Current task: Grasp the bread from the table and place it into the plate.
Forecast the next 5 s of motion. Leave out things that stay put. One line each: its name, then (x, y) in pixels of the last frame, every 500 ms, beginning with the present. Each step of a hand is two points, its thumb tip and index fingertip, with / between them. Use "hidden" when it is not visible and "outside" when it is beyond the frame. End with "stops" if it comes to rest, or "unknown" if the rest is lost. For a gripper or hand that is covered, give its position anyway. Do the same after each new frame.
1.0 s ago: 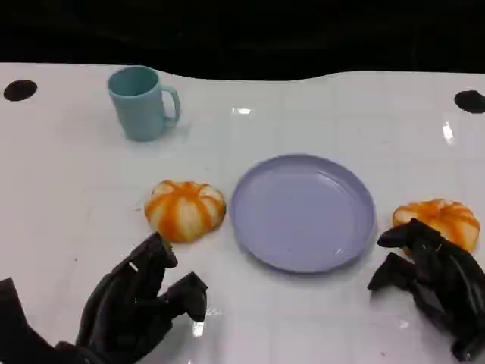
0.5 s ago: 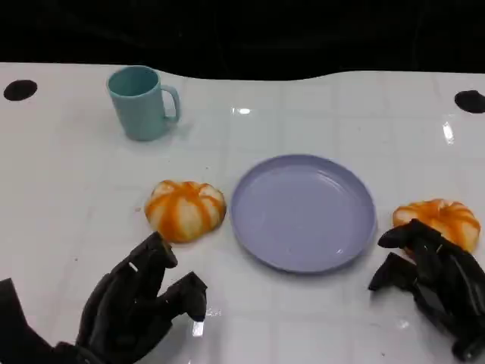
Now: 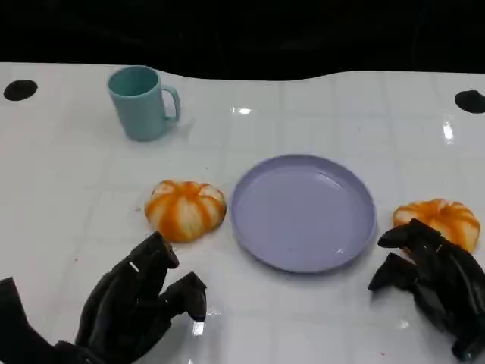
orange striped bread roll: (186, 211) (186, 211) (186, 211) (186, 211) (186, 211) (186, 211) (186, 211) (182, 213) (192, 170) (218, 130) (260, 130)
left robot hand: (200, 318)/(176, 265) (207, 253)/(221, 199) (195, 263)/(215, 173) (188, 253)/(217, 159) (186, 246)/(217, 163) (183, 240)/(209, 189) (183, 237)/(206, 190) (180, 237)/(198, 202) (190, 199)/(204, 157) (219, 164)/(227, 116) (258, 165)/(270, 116)

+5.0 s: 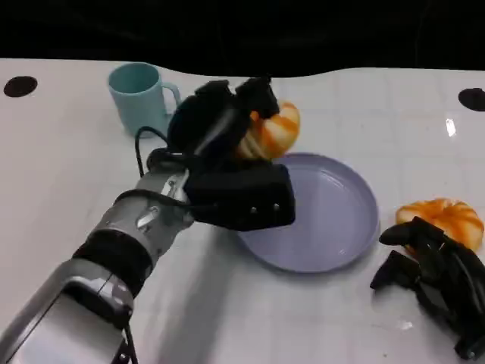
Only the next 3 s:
orange striped bread roll: (260, 130) (301, 171) (307, 203) (311, 221) stops
left robot hand: (258, 165)/(270, 116) (297, 202)/(313, 157) (297, 206)/(319, 155) (295, 203)/(319, 148) (291, 191)/(309, 136) (268, 190)/(263, 135) (229, 251)/(207, 196)

